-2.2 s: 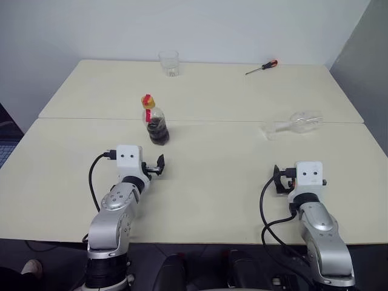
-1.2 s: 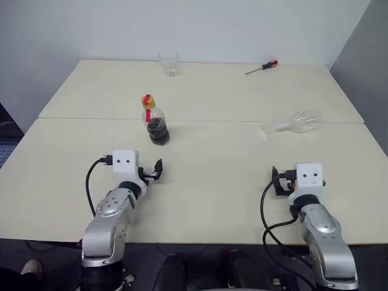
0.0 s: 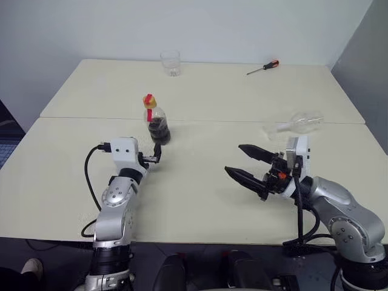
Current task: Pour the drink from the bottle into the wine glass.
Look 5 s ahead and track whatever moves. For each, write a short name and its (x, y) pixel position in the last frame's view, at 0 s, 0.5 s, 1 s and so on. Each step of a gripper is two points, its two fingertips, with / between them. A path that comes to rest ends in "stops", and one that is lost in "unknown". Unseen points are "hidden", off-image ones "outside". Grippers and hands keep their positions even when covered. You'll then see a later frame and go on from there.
plastic bottle of dark drink: (156, 124) (156, 123) (156, 122) (157, 120) (158, 120) (160, 119) (160, 118) (159, 119) (162, 119) (177, 125) (194, 136)
yellow bottle cap with red tape: (148, 101) (148, 99) (147, 97) (149, 96) (151, 96) (153, 96) (154, 96) (154, 96) (157, 97) (175, 103) (196, 113)
left gripper: (121, 141)/(158, 142) (125, 132)/(161, 134) (127, 125)/(162, 127) (133, 119)/(166, 122) (139, 114)/(171, 117) (145, 111)/(174, 114) (149, 111)/(171, 113) (149, 111)/(170, 113) (152, 111)/(173, 114) (173, 117)/(191, 124) (199, 128)/(210, 140)
right gripper: (224, 167)/(238, 146) (220, 160)/(234, 139) (218, 150)/(234, 131) (217, 148)/(233, 129) (215, 147)/(232, 128) (215, 146)/(232, 126) (215, 145)/(232, 126) (215, 145)/(233, 126) (216, 145)/(233, 126) (211, 137)/(228, 118) (198, 122)/(216, 104)

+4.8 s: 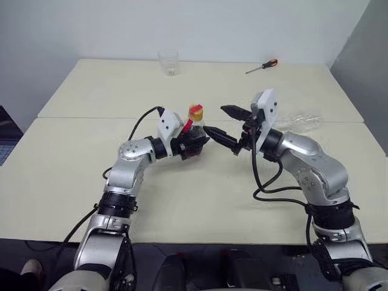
plastic bottle of dark drink: (193, 135) (195, 139) (198, 138) (201, 137) (202, 151) (205, 165) (206, 162) (199, 150) (199, 146) stops
yellow bottle cap with red tape: (196, 112) (196, 116) (200, 116) (202, 114) (203, 124) (204, 134) (206, 129) (199, 118) stops
left gripper: (198, 126)/(210, 138) (200, 130)/(210, 142) (203, 130)/(214, 143) (206, 129)/(216, 141) (215, 144)/(222, 158) (219, 159)/(226, 175) (220, 155)/(227, 170) (209, 141)/(219, 154) (207, 137)/(217, 150) stops
right gripper: (202, 127)/(220, 107) (192, 115)/(210, 100) (190, 113)/(203, 102) (191, 109)/(198, 102) (192, 120)/(195, 110) (194, 132)/(192, 120) (191, 140)/(194, 113) (187, 125)/(197, 100) (183, 119)/(200, 97) (183, 116)/(198, 99) (184, 115)/(191, 106)

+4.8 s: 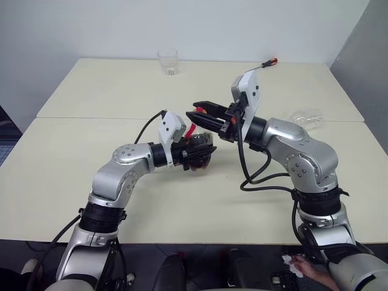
plastic bottle of dark drink: (199, 143) (198, 150) (197, 151) (197, 153) (195, 150) (188, 136) (187, 130) (189, 130) stops
yellow bottle cap with red tape: (200, 114) (196, 119) (196, 120) (195, 122) (193, 119) (186, 105) (184, 99) (186, 99) (189, 100) stops
left gripper: (207, 134)/(217, 147) (207, 141)/(216, 154) (208, 142)/(217, 156) (208, 144)/(217, 158) (207, 142)/(216, 156) (194, 126)/(207, 137) (189, 119)/(205, 129) (191, 119)/(206, 129) (192, 120)/(207, 131) stops
right gripper: (186, 113)/(193, 104) (182, 118)/(189, 109) (183, 128)/(186, 112) (183, 139)/(183, 114) (182, 142)/(182, 112) (177, 116)/(190, 90) (172, 103)/(192, 80) (172, 101)/(192, 79) (179, 103)/(198, 79) (190, 105)/(209, 81) (204, 110)/(223, 90)

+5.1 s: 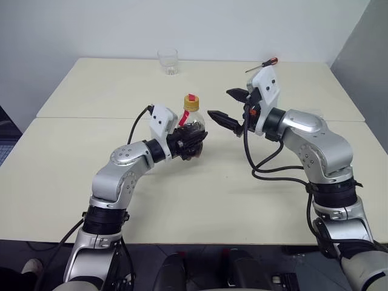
right gripper: (207, 112)/(226, 92) (193, 118)/(211, 96) (184, 108)/(204, 87) (184, 105)/(204, 84) (189, 105)/(208, 84) (200, 108)/(219, 88) (202, 112)/(220, 92) (188, 103)/(208, 83) (189, 102)/(208, 82) (193, 105)/(212, 85) (193, 110)/(211, 90)

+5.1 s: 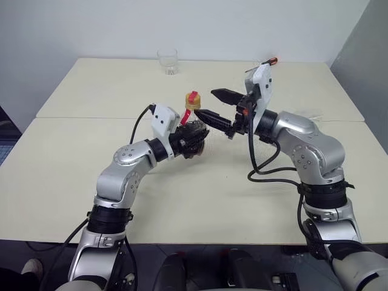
plastic bottle of dark drink: (193, 129) (193, 129) (193, 130) (192, 130) (192, 137) (193, 144) (194, 150) (196, 145) (195, 145) (198, 150) (173, 143)
yellow bottle cap with red tape: (193, 99) (193, 99) (193, 99) (192, 100) (203, 104) (214, 108) (231, 124) (240, 142) (272, 161) (276, 165) (276, 165)
left gripper: (196, 119)/(210, 130) (196, 119)/(210, 130) (196, 119)/(210, 130) (194, 121)/(208, 132) (196, 127)/(209, 139) (199, 134)/(211, 147) (201, 140)/(212, 153) (203, 135)/(215, 148) (202, 136)/(213, 149) (207, 140)/(218, 153) (170, 134)/(189, 143)
right gripper: (193, 111)/(210, 92) (183, 105)/(201, 89) (186, 102)/(195, 94) (184, 104)/(194, 95) (196, 108)/(204, 99) (208, 113)/(215, 103) (225, 128)/(231, 119) (233, 144)/(242, 138) (265, 161)/(277, 158) (268, 166)/(283, 163) (249, 166)/(269, 152)

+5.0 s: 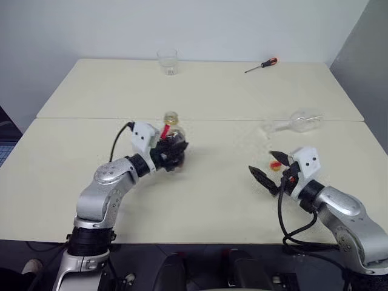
plastic bottle of dark drink: (173, 143) (116, 110) (113, 123) (112, 126) stops
left gripper: (170, 134)/(189, 143) (104, 106)/(128, 105) (101, 118)/(125, 117) (94, 122)/(131, 121) (89, 131)/(126, 131) (107, 139)/(140, 144) (153, 137)/(178, 150) (192, 141)/(210, 161) (201, 138)/(216, 162) stops
right gripper: (249, 166)/(269, 152) (204, 146)/(222, 122) (200, 147)/(218, 125) (201, 144)/(219, 123) (203, 144)/(221, 124) (213, 139)/(232, 120) (241, 127)/(265, 115) (283, 122)/(310, 115) (285, 123)/(306, 115) (283, 123)/(304, 116) (282, 120)/(304, 122)

